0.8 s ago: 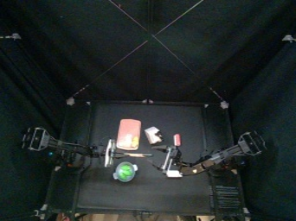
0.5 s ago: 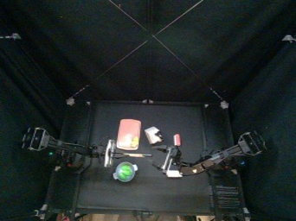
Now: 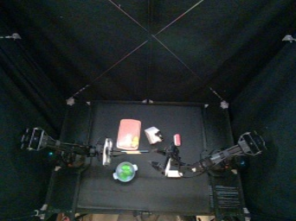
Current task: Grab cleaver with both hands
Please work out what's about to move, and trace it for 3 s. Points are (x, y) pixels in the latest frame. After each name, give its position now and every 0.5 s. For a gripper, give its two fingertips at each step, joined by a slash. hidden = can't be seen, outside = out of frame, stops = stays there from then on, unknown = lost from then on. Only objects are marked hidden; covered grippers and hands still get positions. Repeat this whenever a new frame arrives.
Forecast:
robot's right gripper: (150, 161)/(154, 151) (151, 147)/(156, 141) (155, 139)/(162, 133) (151, 138)/(158, 132) (146, 149)/(150, 141) (145, 150)/(147, 140) (144, 152)/(144, 140)

